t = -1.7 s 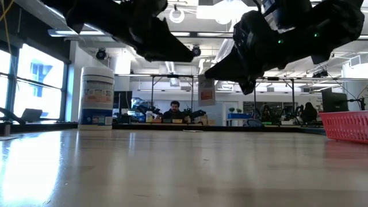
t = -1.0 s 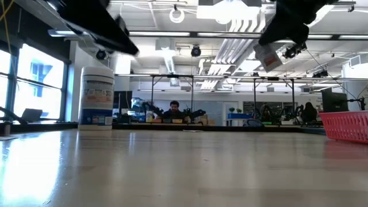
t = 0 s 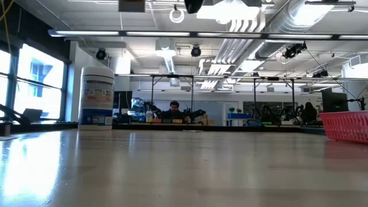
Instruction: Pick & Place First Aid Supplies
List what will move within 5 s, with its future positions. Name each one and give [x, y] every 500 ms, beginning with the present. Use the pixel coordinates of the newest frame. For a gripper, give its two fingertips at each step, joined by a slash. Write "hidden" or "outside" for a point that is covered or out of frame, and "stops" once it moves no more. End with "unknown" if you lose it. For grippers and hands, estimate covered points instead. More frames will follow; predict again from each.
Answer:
robot's left gripper: outside outside outside outside outside outside outside outside outside [14, 47]/[4, 43] [26, 102]/[29, 102]
robot's right gripper: outside outside outside outside outside [183, 7]/[185, 12] [182, 7]/[184, 13] [182, 8]/[184, 13] [182, 8]/[184, 13] [179, 2]/[181, 8] [179, 1]/[181, 8]

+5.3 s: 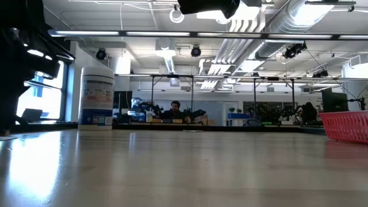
flat white first aid packet: [2, 139] [25, 140] [38, 140] [39, 140] [40, 140] [41, 140] [49, 138] [59, 137] [84, 134] [135, 128] [140, 132]
robot's left gripper: [12, 123]/[13, 124] [47, 133]/[47, 134] [84, 101]/[82, 99] [85, 112]/[87, 111] [67, 117]/[66, 118] [63, 132]/[58, 133] [71, 136]/[67, 137] [69, 144]/[67, 144] [84, 138]/[84, 138] [143, 81]/[143, 81] [142, 92]/[142, 92]
robot's right gripper: [181, 3]/[182, 10] [180, 1]/[181, 8] [180, 1]/[181, 8] [181, 3]/[182, 10] [181, 4]/[182, 10] [181, 4]/[183, 10] [183, 15]/[184, 21] [182, 18]/[182, 24] [180, 17]/[181, 24] [183, 41]/[185, 45] [181, 79]/[186, 81]

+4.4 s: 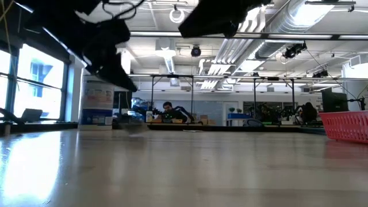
flat white first aid packet: [135, 128] [139, 131] [144, 134] [144, 136] [141, 136] [158, 122] [214, 94] hidden hidden hidden hidden
robot's left gripper: [135, 92]/[135, 92] [141, 88]/[141, 88] [132, 85]/[132, 85] [118, 90]/[118, 90] [119, 89]/[119, 89] [119, 90]/[119, 90] [117, 91]/[117, 91] [120, 89]/[120, 89] stops
robot's right gripper: [180, 29]/[182, 34] [184, 67]/[188, 70] [150, 124]/[157, 121] [144, 142]/[151, 138] [150, 143]/[152, 141] [152, 138]/[152, 138] [212, 97]/[212, 97] [348, 63]/[348, 63] outside outside outside/[366, 105]

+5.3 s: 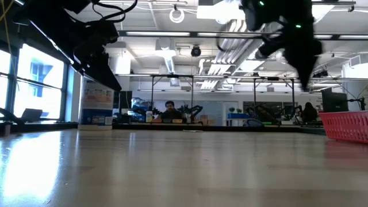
white printed first aid packet: [193, 131] [193, 131] [193, 131] [200, 131] [219, 133] [232, 136] [233, 136] [234, 136] stops
robot's right gripper: [315, 89]/[314, 88] [200, 82]/[202, 82] [187, 114]/[189, 115] [201, 132]/[203, 132] [227, 139]/[227, 138] [233, 127]/[232, 126] [223, 135]/[225, 134] [226, 136]/[228, 135] [234, 135]/[237, 133] [239, 134]/[241, 132] [240, 139]/[243, 138]

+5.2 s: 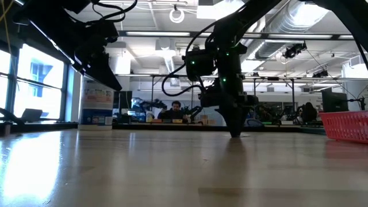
white printed first aid packet: [236, 135] [236, 135] [253, 117] [290, 115] [292, 134] [290, 139] [290, 139] [291, 138] [291, 138] [292, 138] [304, 119]
robot's right gripper: [241, 139]/[243, 138] [241, 138]/[242, 138] [251, 110]/[251, 110] [292, 73]/[292, 73] [363, 89]/[363, 89] [298, 107]/[298, 107] [301, 135]/[301, 133] [296, 135]/[296, 134] [305, 145]/[304, 143] [303, 144]/[303, 144] [299, 123]/[299, 123]

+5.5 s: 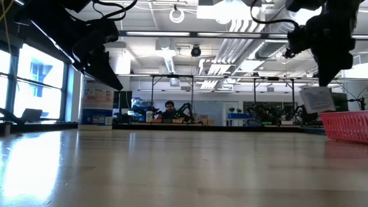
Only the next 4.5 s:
white printed first aid packet: [317, 99] [341, 98] hidden hidden hidden hidden hidden hidden hidden hidden
robot's left gripper: [123, 87]/[123, 87] [123, 87]/[123, 87] [123, 87]/[123, 87] [112, 73]/[112, 73] [114, 59]/[114, 59] [111, 31]/[111, 31] [100, 43]/[100, 43] [89, 46]/[89, 46] [92, 53]/[92, 53] [92, 54]/[92, 53]
robot's right gripper: [320, 88]/[320, 88] [354, 90]/[355, 90] [360, 98]/[361, 98] [307, 69]/[308, 72] [252, 52]/[254, 53] [262, 59]/[260, 61] [288, 30]/[286, 34] [306, 27]/[302, 31] [311, 24]/[306, 28] [298, 41]/[294, 45]

